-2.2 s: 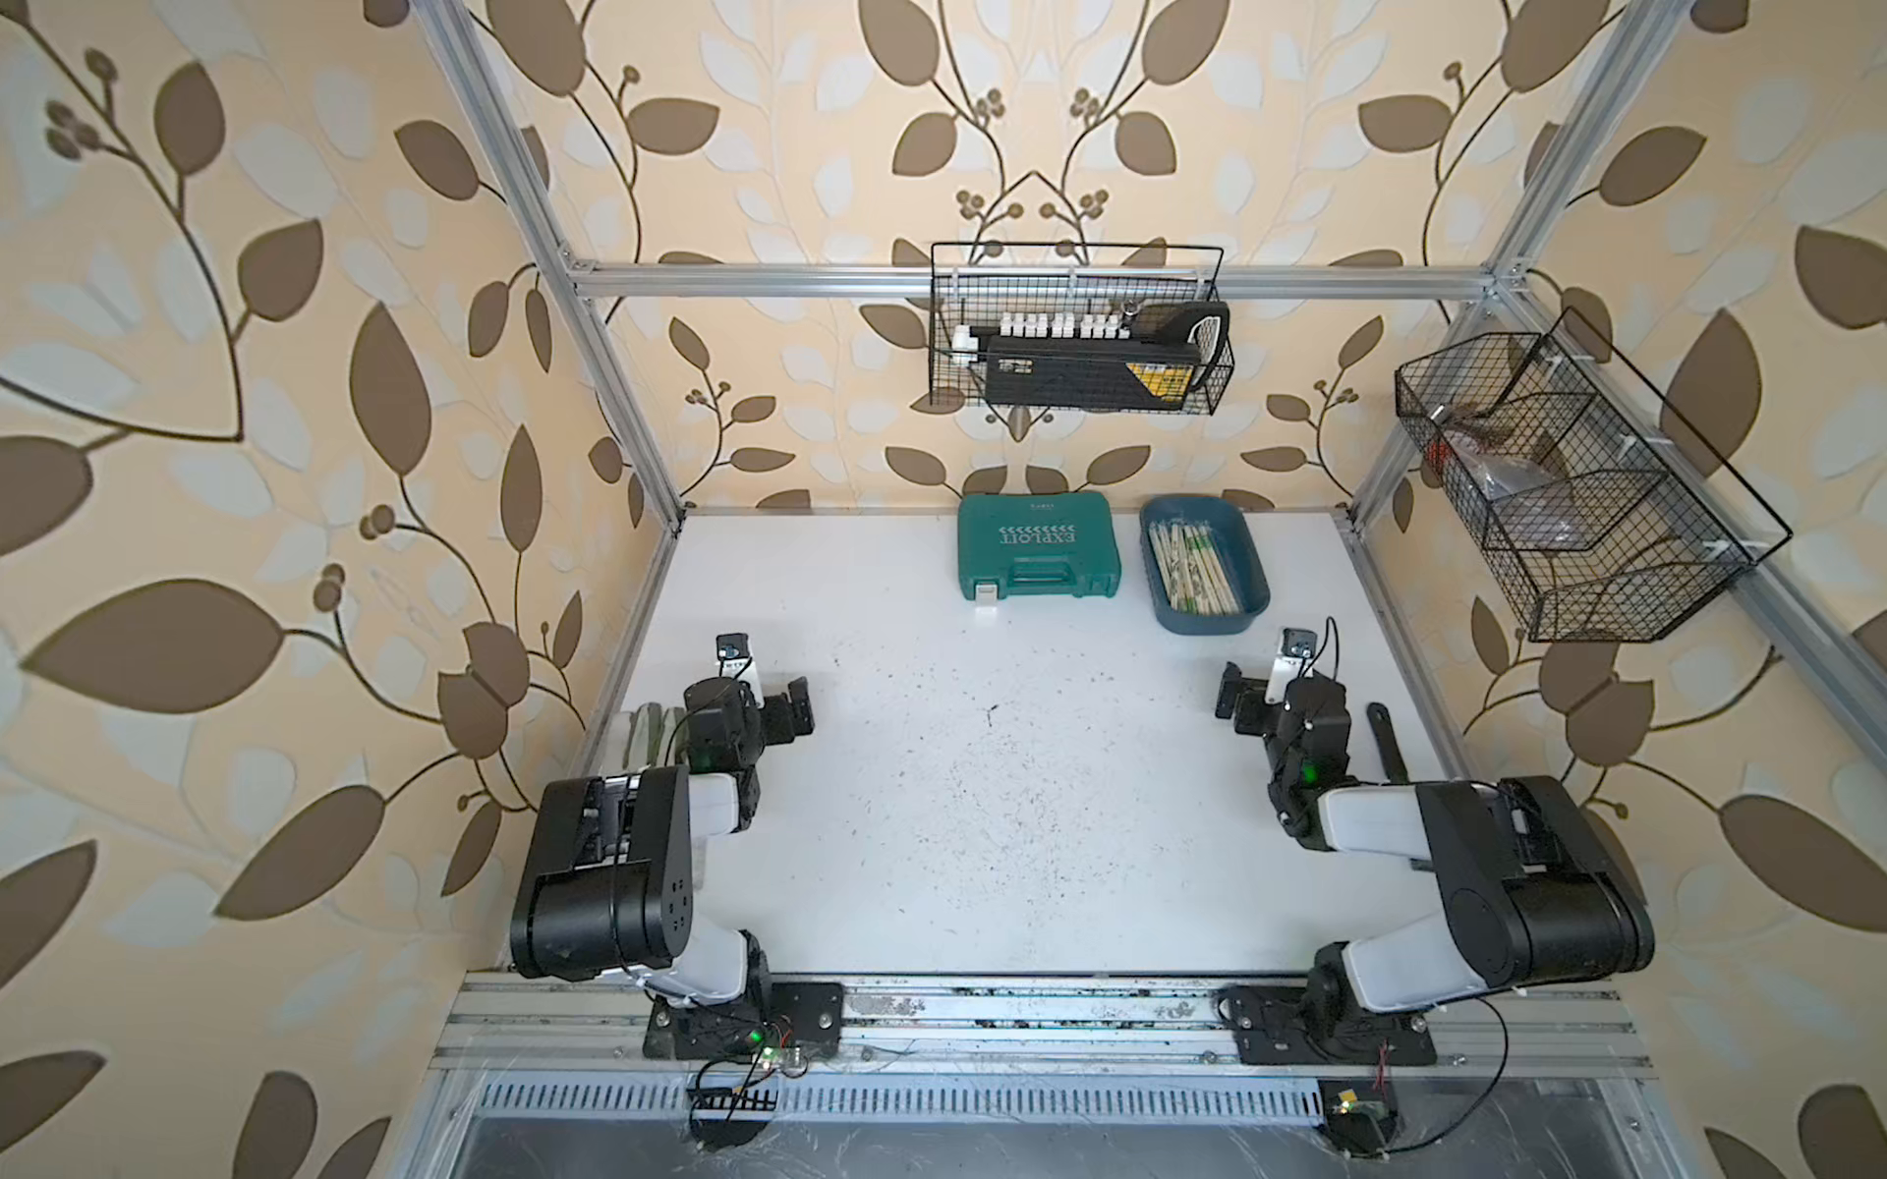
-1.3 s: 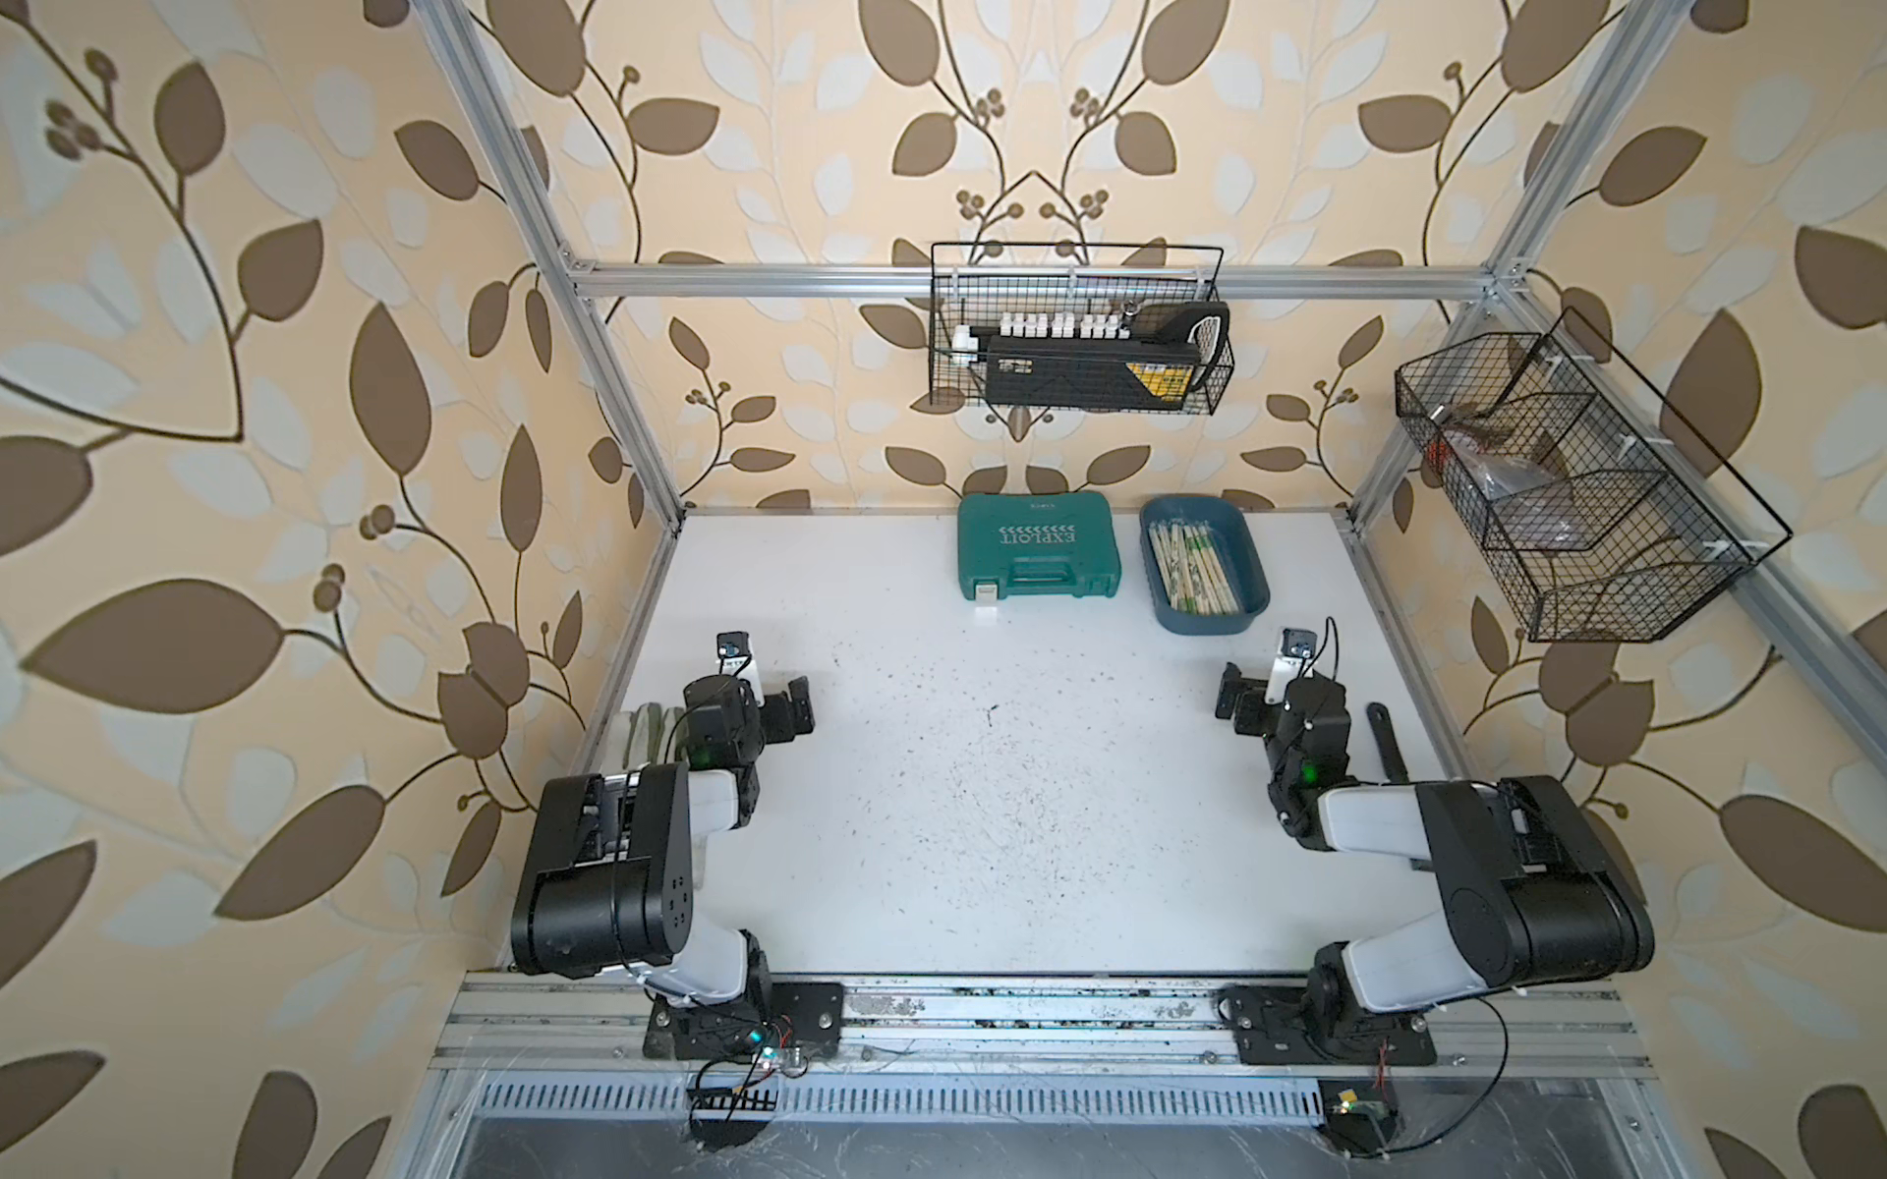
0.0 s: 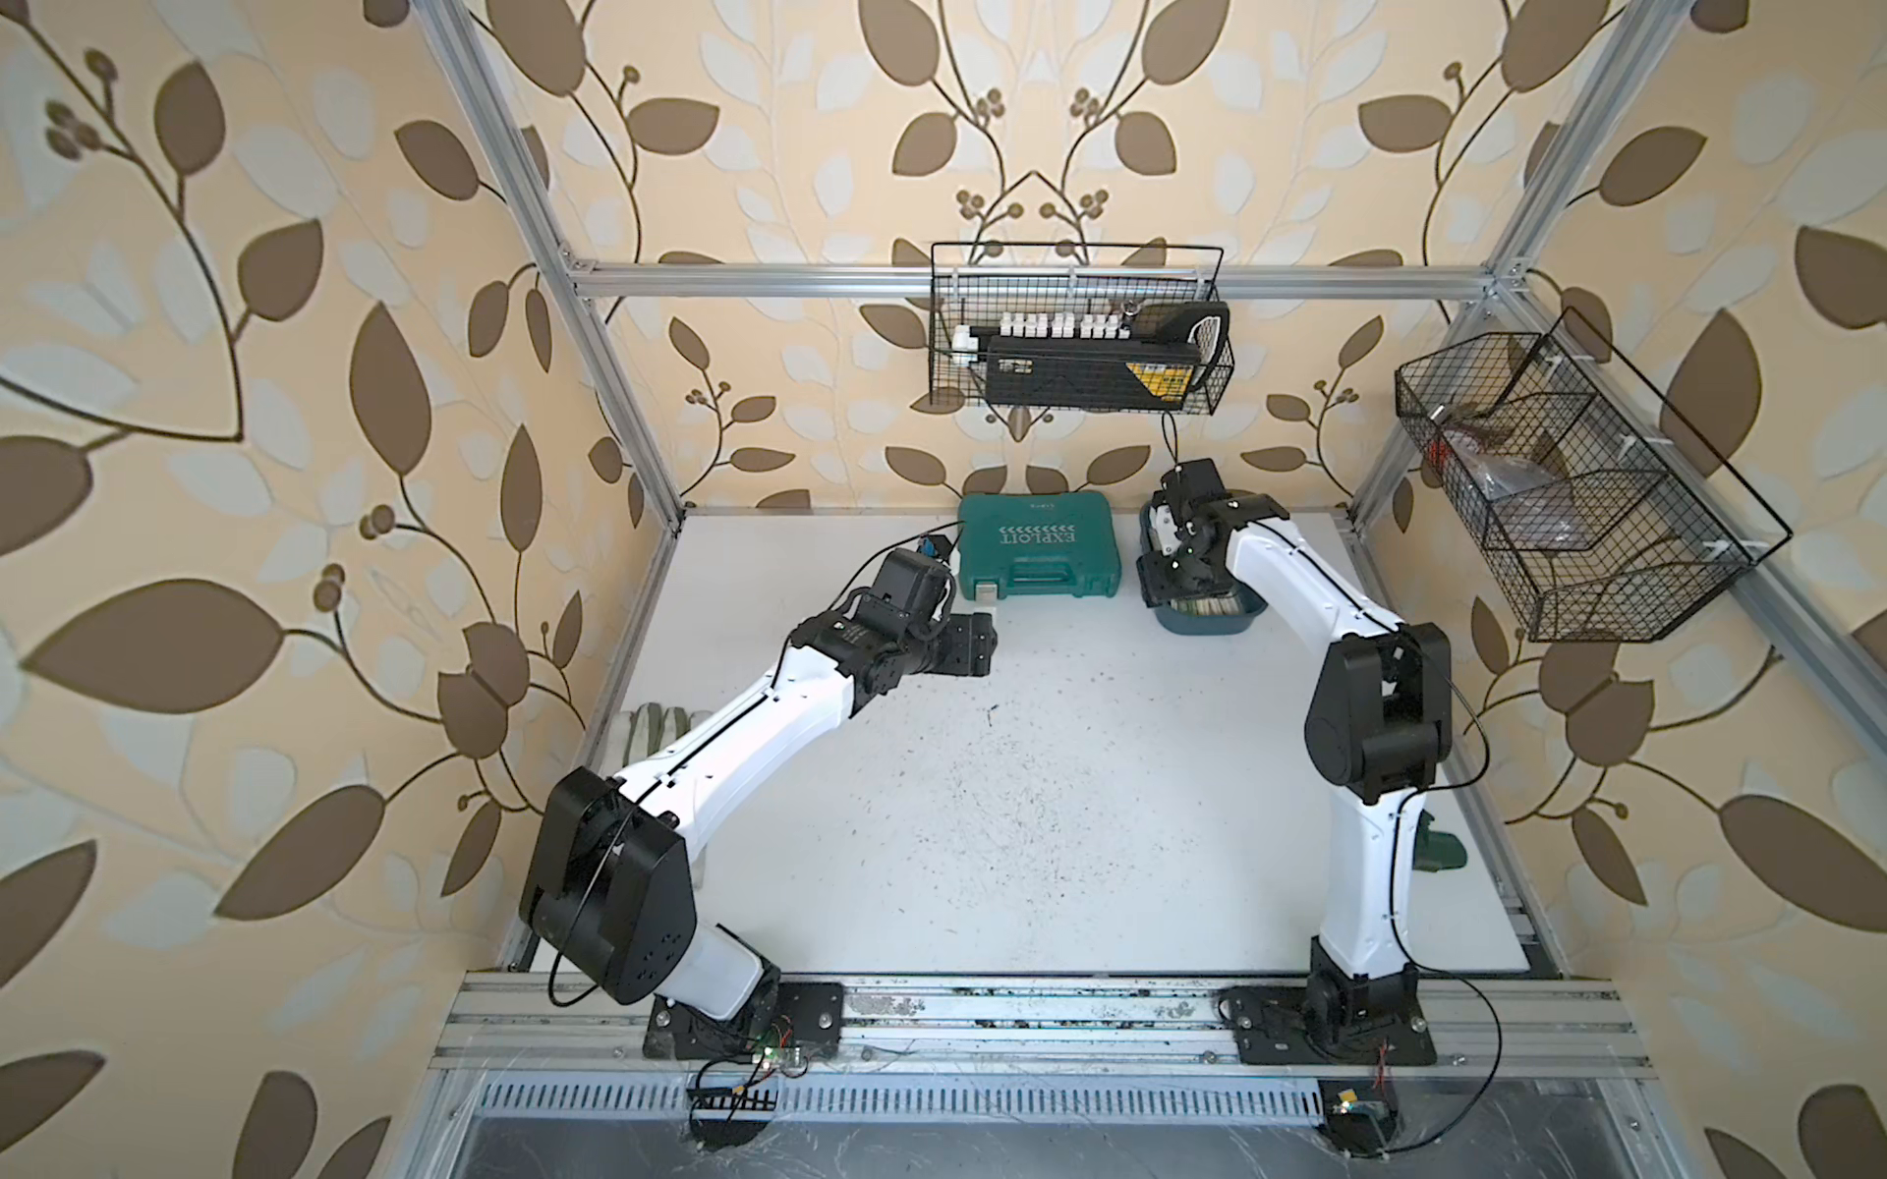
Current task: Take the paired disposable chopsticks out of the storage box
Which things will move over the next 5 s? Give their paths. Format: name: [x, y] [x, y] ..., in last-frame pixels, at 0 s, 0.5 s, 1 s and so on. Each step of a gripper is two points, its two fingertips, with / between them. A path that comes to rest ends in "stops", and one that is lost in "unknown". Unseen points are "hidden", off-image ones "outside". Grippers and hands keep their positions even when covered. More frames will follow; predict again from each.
teal storage box: [1203, 563] [1202, 573] [1200, 583] [1165, 632] [1107, 708] [1056, 746] [1037, 760] [1038, 760] [1036, 754] stops
wrapped chopsticks with dark print: [1176, 563] hidden hidden hidden [1076, 704] [1029, 735] [1010, 750] stops
wrapped chopsticks with green print: [1191, 569] [1191, 579] [1191, 588] [1158, 638] [1101, 713] [1050, 752] [1031, 766] [1032, 766] [1030, 759] stops
wrapped chopsticks with green and dark print: [1194, 572] [1194, 582] [1194, 591] [1162, 640] [1107, 716] [1056, 755] [1037, 769] [1038, 769] [1036, 762] stops
pale wrapped chopsticks: [1188, 572] [1188, 582] [1188, 591] [1156, 642] [1101, 719] [1050, 758] [1031, 772] [1032, 772] [1030, 765] stops
robot's left gripper: [935, 635]/[993, 639] [933, 643]/[988, 646] [908, 641]/[964, 644] [870, 700]/[925, 702] [850, 740]/[904, 736] [829, 758]/[885, 751] [842, 750]/[900, 745] [901, 751]/[959, 754] stops
robot's right gripper: [1145, 594]/[1188, 587] [1146, 604]/[1165, 600] [1152, 608]/[1157, 607] [1137, 649]/[1142, 648] [1072, 760]/[1075, 757] [978, 827]/[997, 816] [1058, 706]/[1111, 699] [1095, 761]/[1124, 753] [1090, 746]/[1094, 746] [1089, 746]/[1094, 747] [1083, 715]/[1114, 714]

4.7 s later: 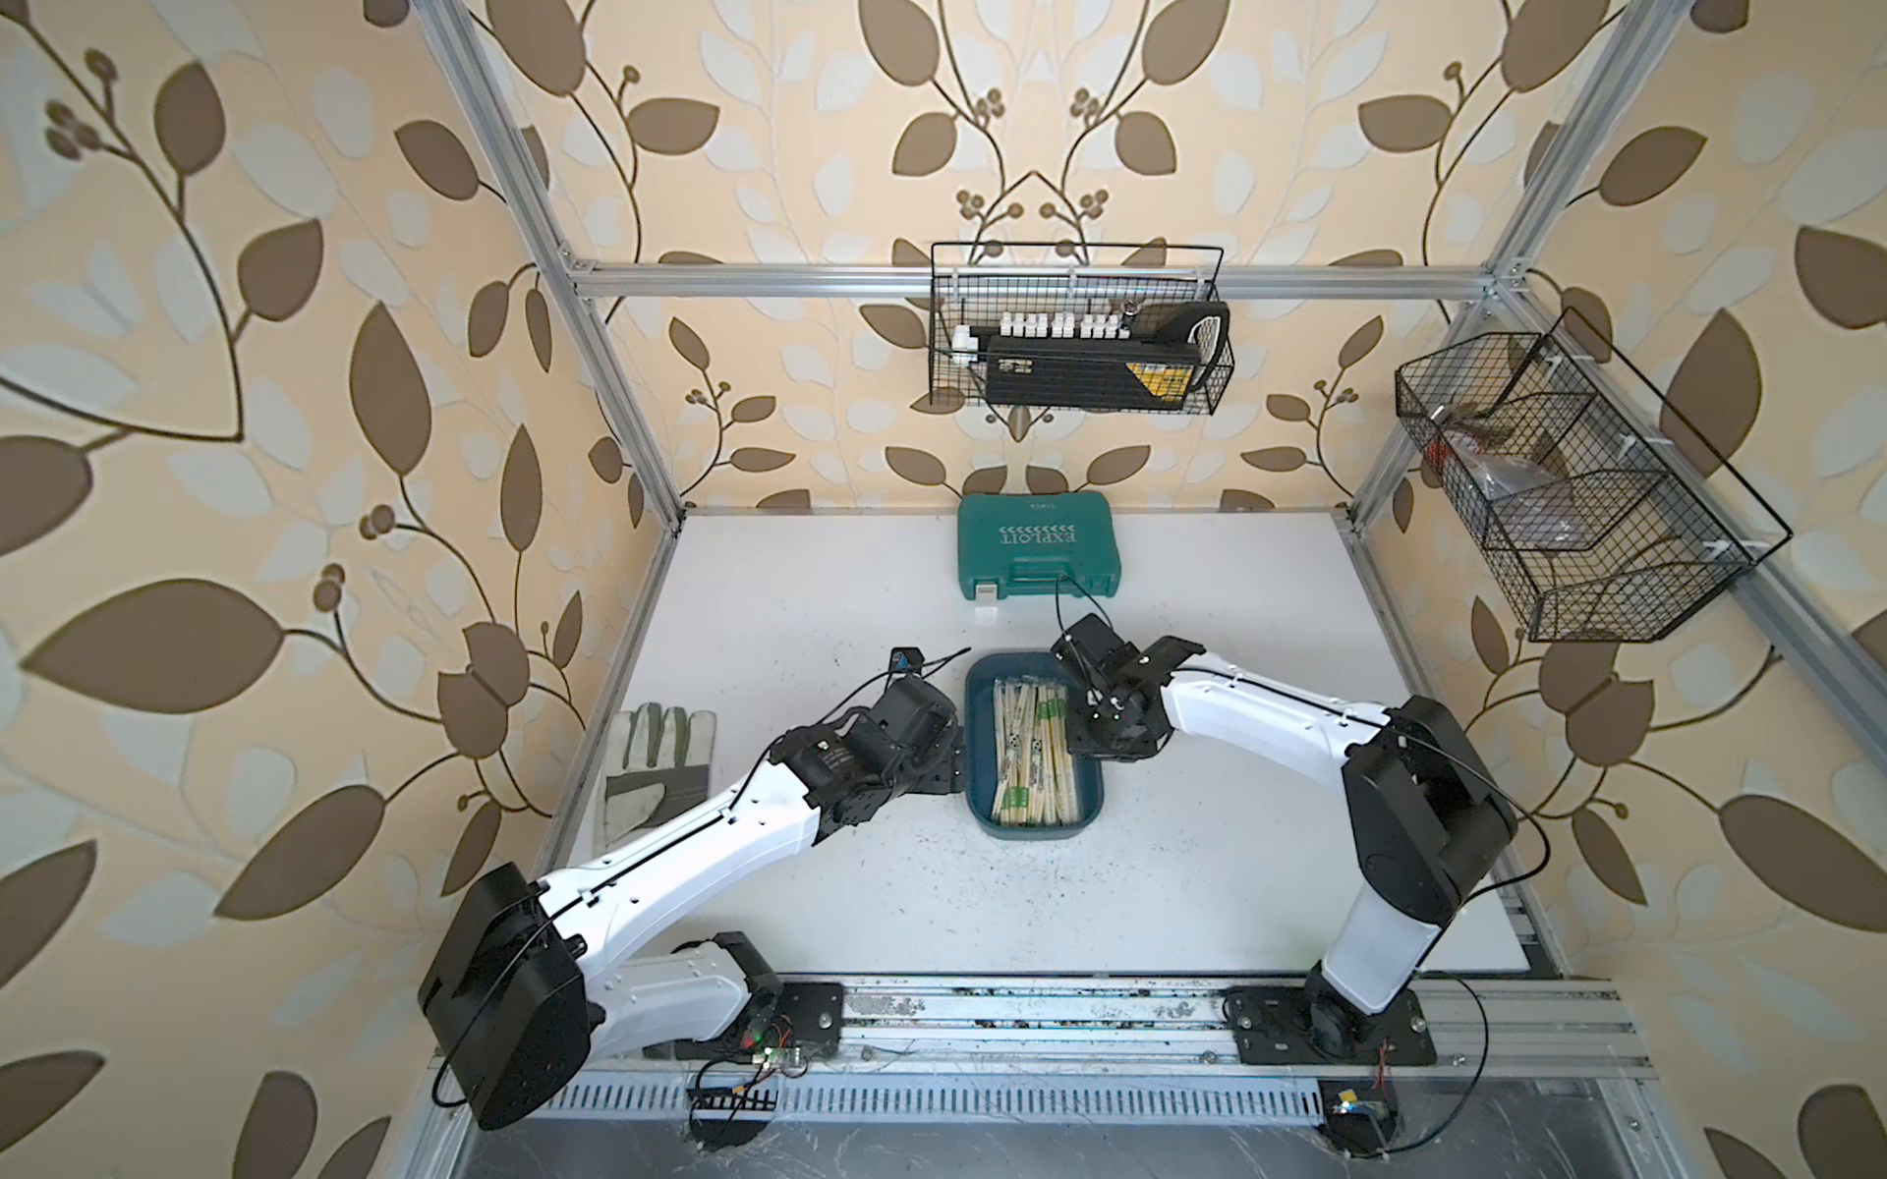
wrapped chopsticks with dark print: [1008, 737] [1008, 737] [1008, 737] [1008, 737] [1008, 737] [1010, 735] [1016, 726] [1064, 694] [1123, 716] [1118, 731] [1114, 737]
robot's right gripper: [1081, 747]/[1102, 748] [1044, 702]/[1076, 698] [1005, 747]/[1035, 740] [999, 743]/[1028, 738] [1000, 746]/[1020, 743] [1002, 744]/[1011, 743] [1003, 723]/[1007, 723] [1043, 662]/[1048, 662] [1127, 706]/[1132, 706] [1112, 723]/[1117, 723] [1108, 729]/[1117, 730]

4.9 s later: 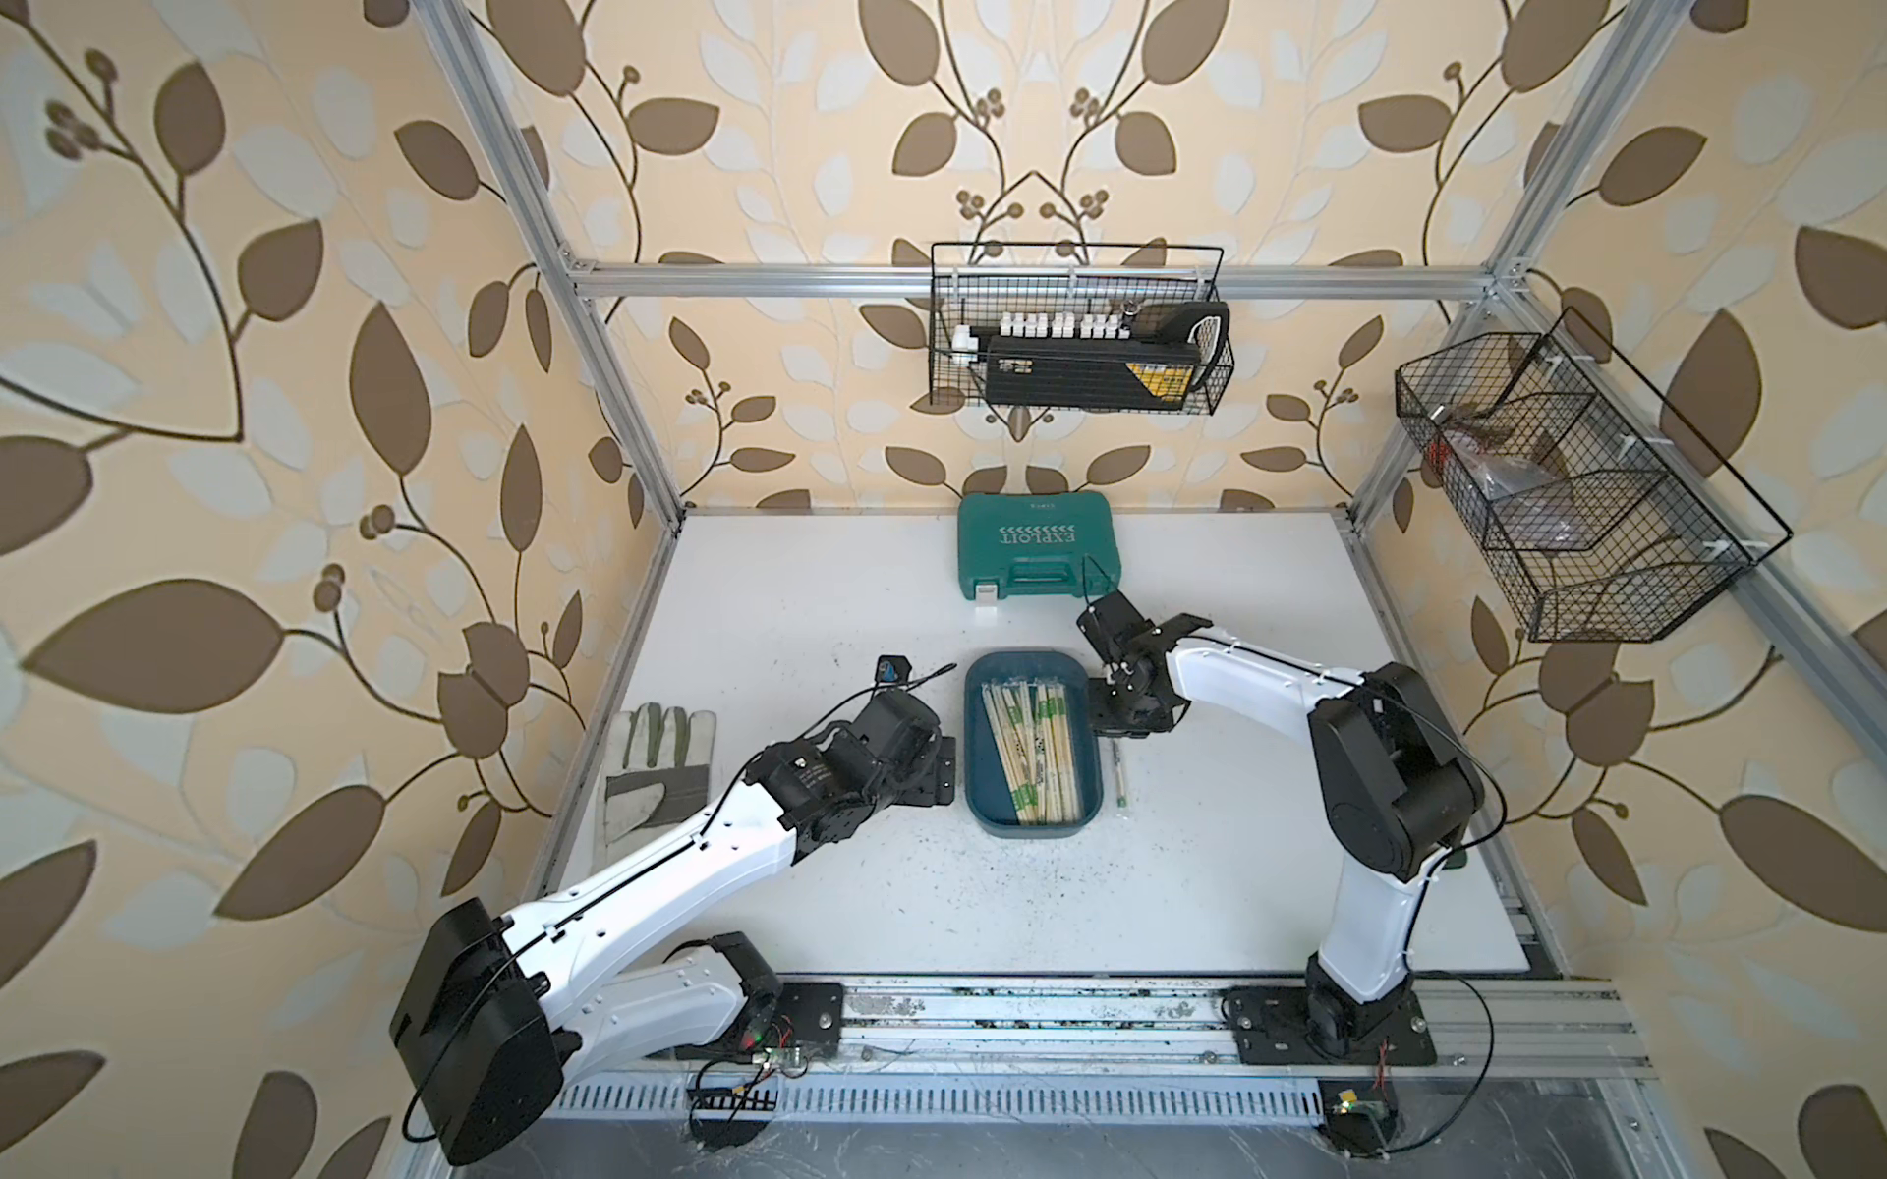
wrapped chopsticks with green print: [1029, 749] [1029, 749] [1029, 749] [1029, 749] [1029, 749] [1029, 749] [1029, 746] [1037, 738] [1082, 715] [1146, 729] [1163, 750]
robot's right gripper: [1110, 728]/[1117, 728] [1111, 732]/[1131, 733] [1020, 722]/[1041, 718] [1016, 735]/[1035, 732] [1021, 739]/[1035, 737] [1020, 738]/[1030, 737] [1022, 734]/[1025, 734] [1019, 722]/[1022, 722] [1054, 673]/[1056, 673] [1153, 688]/[1156, 688] [1154, 729]/[1156, 729]

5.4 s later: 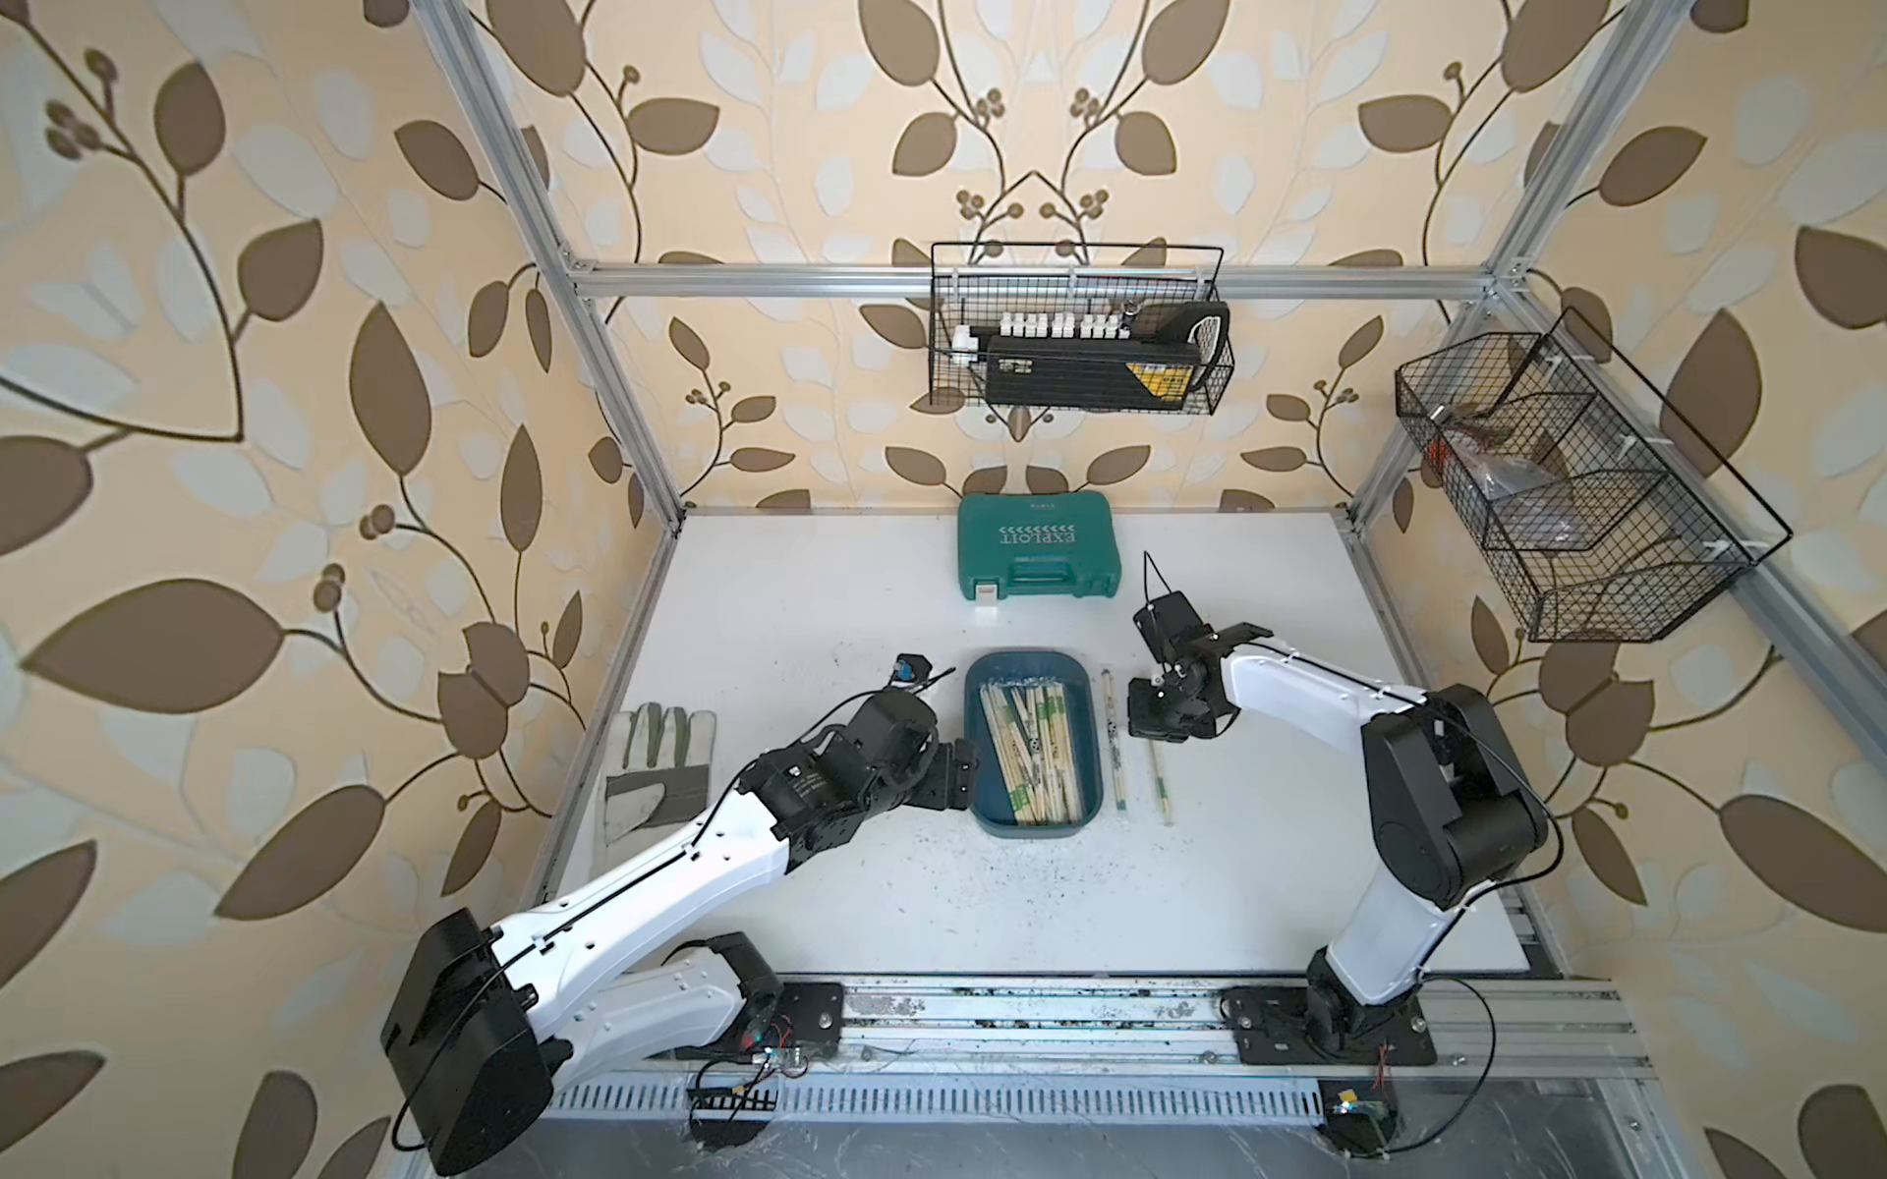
robot's right gripper: [1147, 730]/[1149, 730] [1143, 736]/[1146, 737] [1132, 727]/[1134, 727] [1127, 729]/[1139, 731] [1129, 730]/[1138, 731] [1128, 729]/[1137, 730] [1122, 728]/[1141, 730] [1125, 715]/[1148, 718] [1045, 709]/[1067, 706] [1024, 730]/[1042, 727] [1022, 740]/[1039, 737]

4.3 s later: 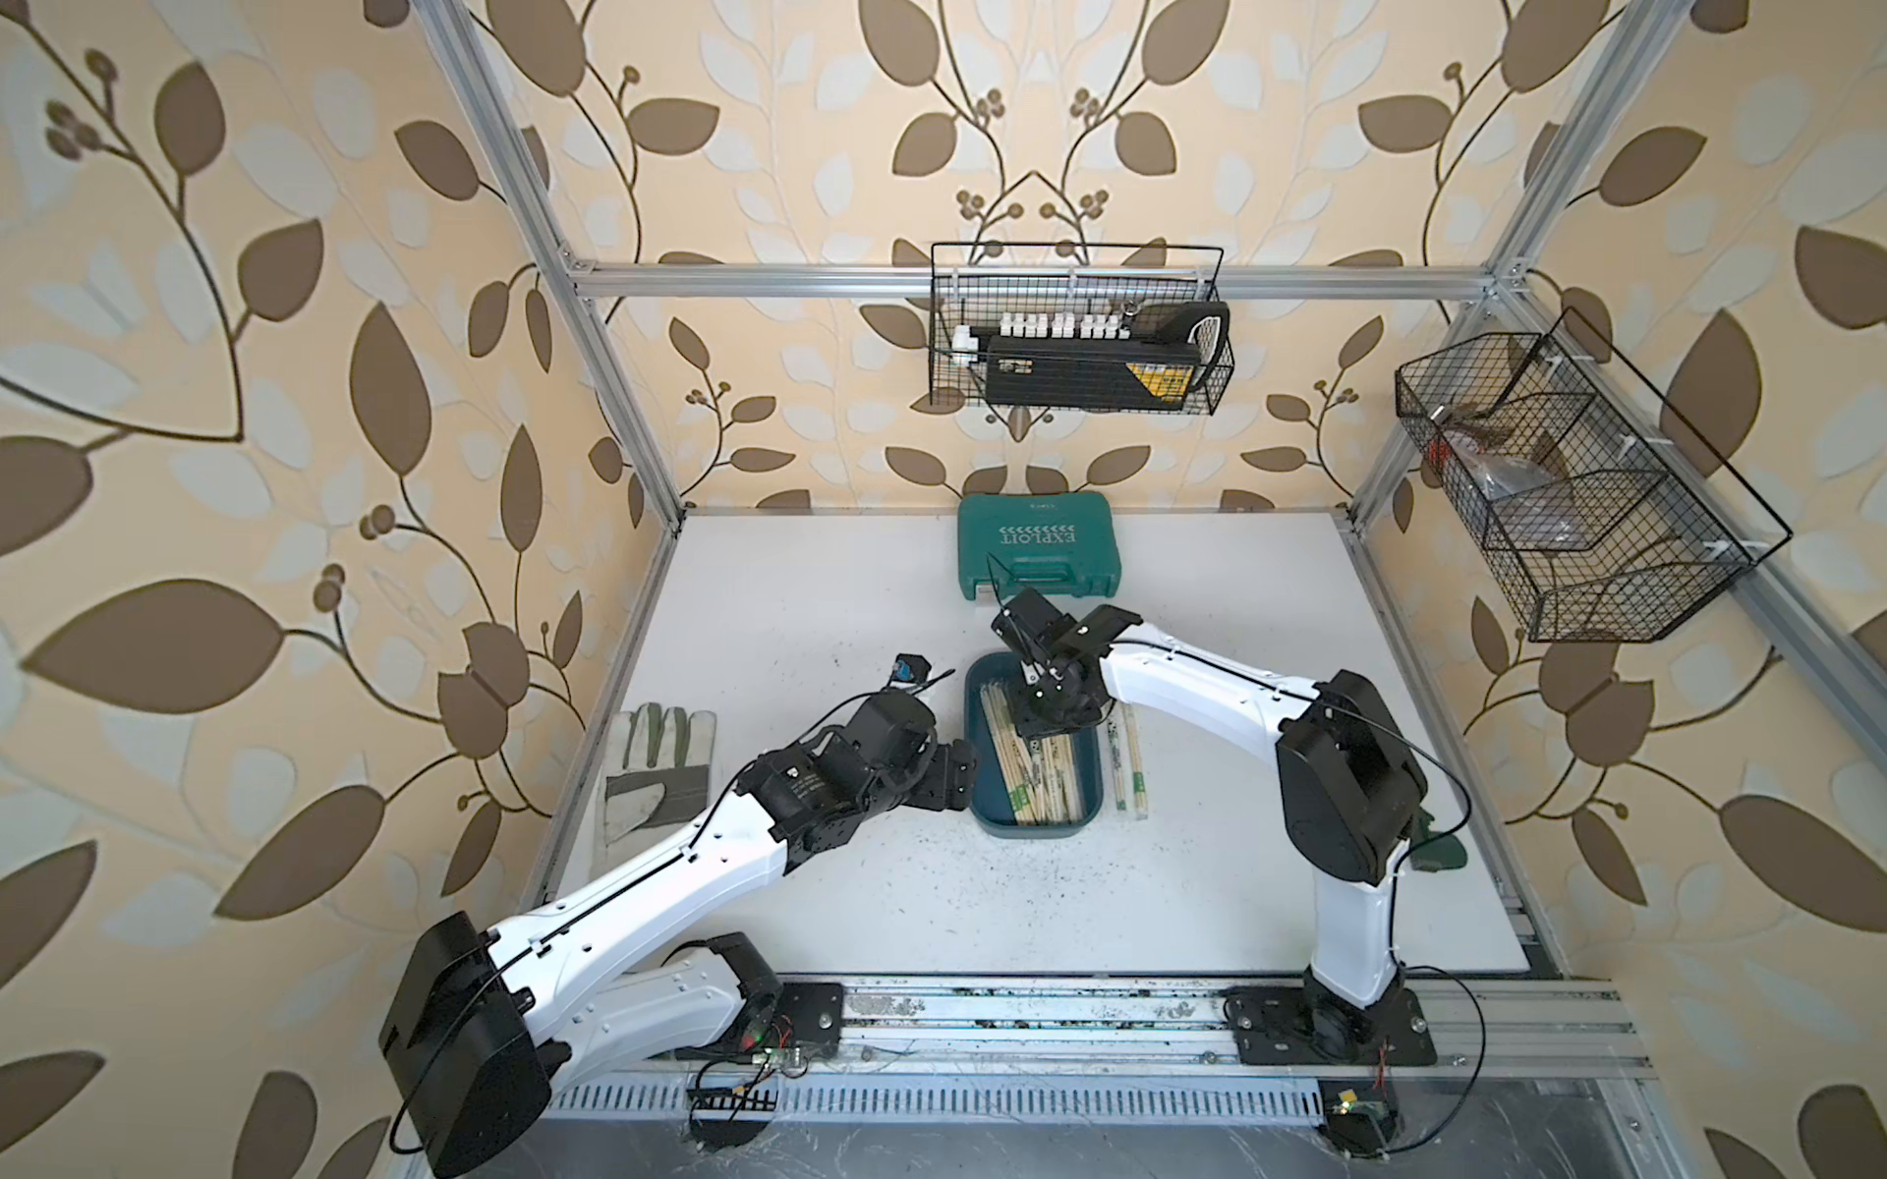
wrapped chopsticks with green and dark print: [1035, 752] [1035, 752] [1035, 752] [1038, 748] [1047, 739] [1099, 739] [1161, 742] [1175, 748] [1161, 752] stops
robot's left gripper: [908, 750]/[976, 760] [906, 751]/[974, 761] [905, 752]/[973, 762] [905, 752]/[973, 763] [905, 752]/[973, 763] [907, 753]/[975, 764] [953, 755]/[1024, 780] stops
robot's right gripper: [1026, 726]/[1046, 723] [1025, 738]/[1042, 735] [1018, 737]/[1033, 735] [1027, 732]/[1036, 731] [1028, 715]/[1037, 714] [1050, 687]/[1058, 687] [1153, 694]/[1161, 695] [1164, 731]/[1172, 732] [1150, 730]/[1158, 731] stops

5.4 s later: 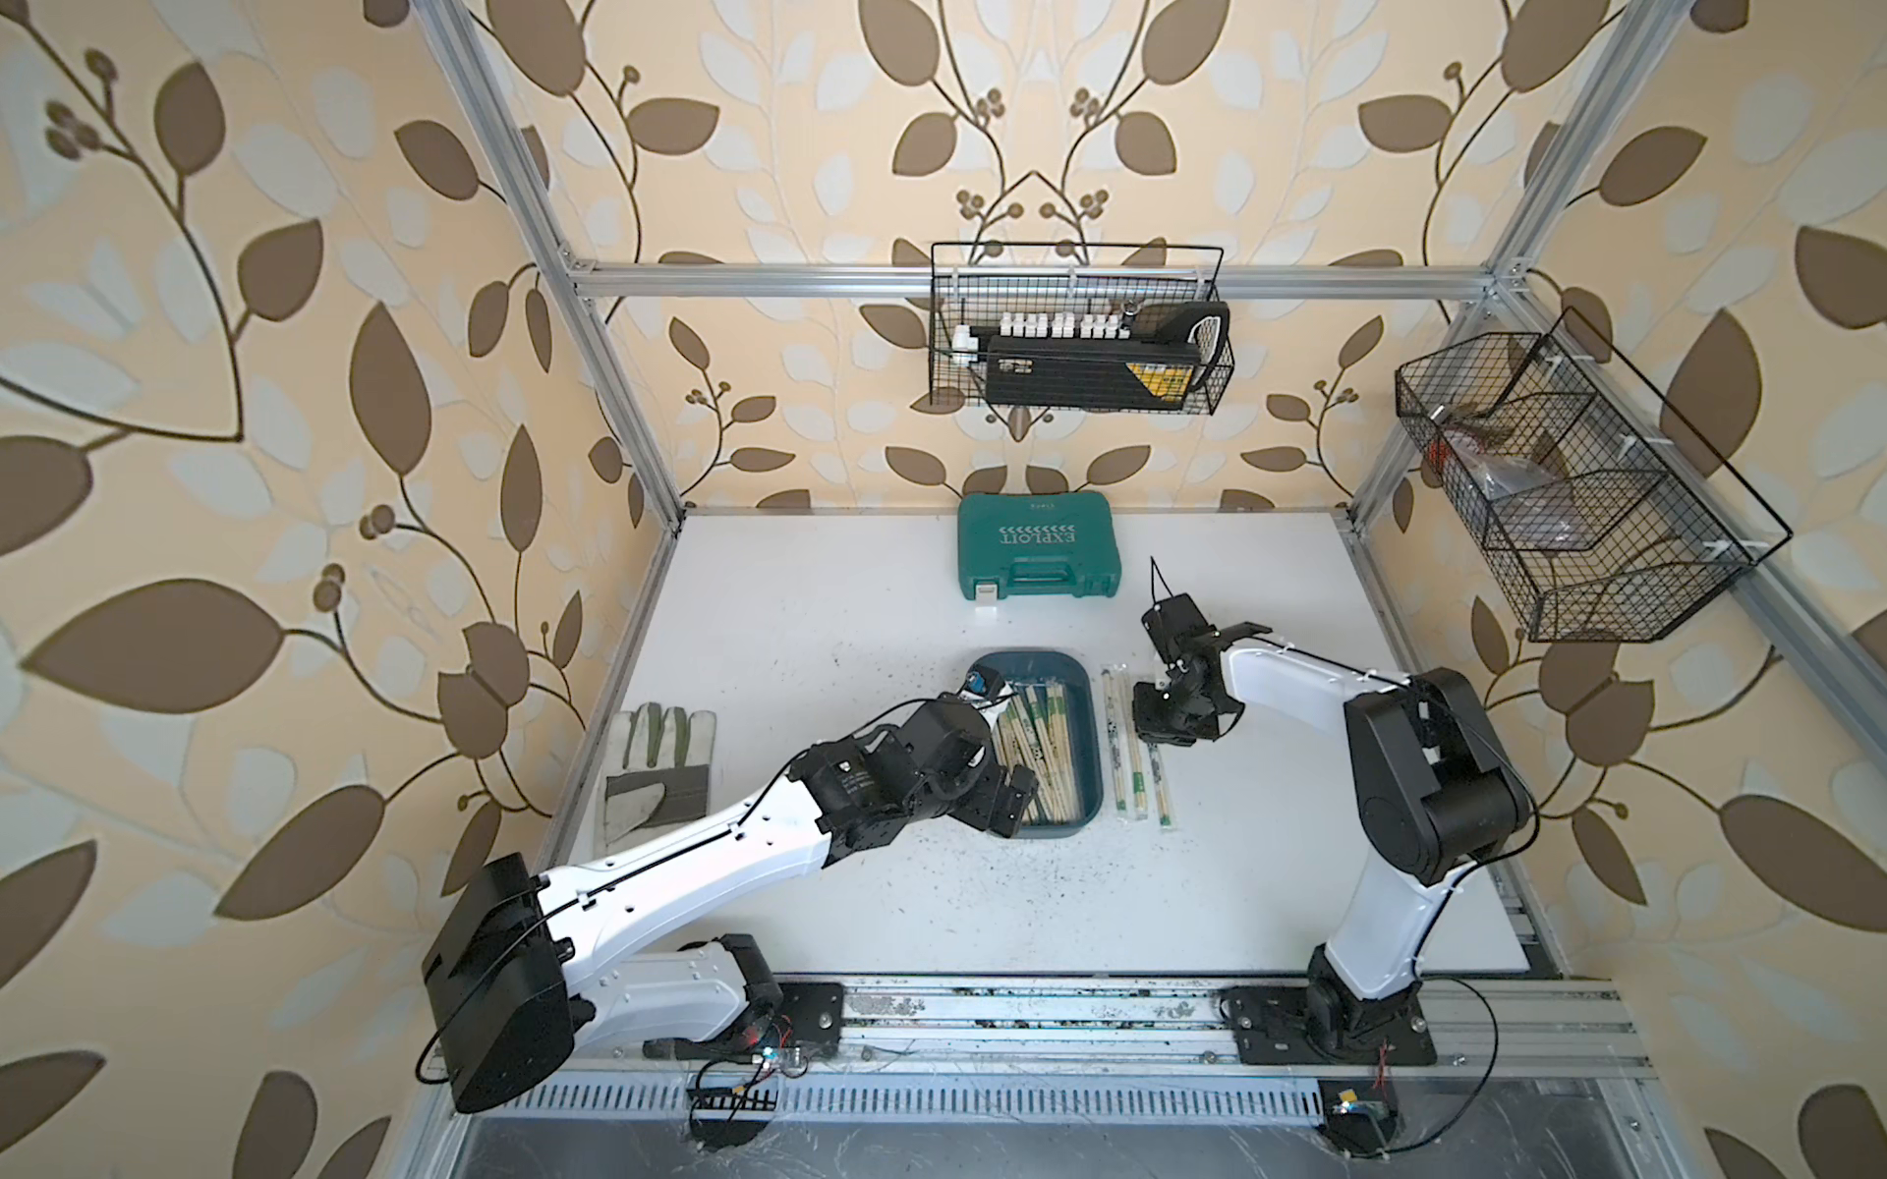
pale wrapped chopsticks: [1029, 755] [1029, 755] [1029, 755] [1029, 755] [1029, 755] [1029, 755] [1031, 755] [1034, 753] [1030, 747] [1027, 741] [966, 740]
robot's left gripper: [962, 755]/[1034, 786] [957, 755]/[1029, 786] [966, 750]/[1027, 769] [1027, 725]/[1058, 729] [1025, 718]/[1052, 719] [1029, 728]/[1054, 729] [1037, 732]/[1052, 732] [1043, 732]/[1046, 732] [1044, 721]/[1047, 721] [1037, 709]/[1039, 709] [973, 685]/[976, 685]
robot's right gripper: [1146, 736]/[1156, 737] [1144, 735]/[1164, 738] [1135, 698]/[1159, 699] [1162, 741]/[1190, 735] [1161, 733]/[1190, 726] [1163, 727]/[1194, 720] [1164, 727]/[1196, 721] [1162, 729]/[1194, 723] [1162, 729]/[1195, 723] [1160, 729]/[1194, 723] [1088, 783]/[1137, 741]

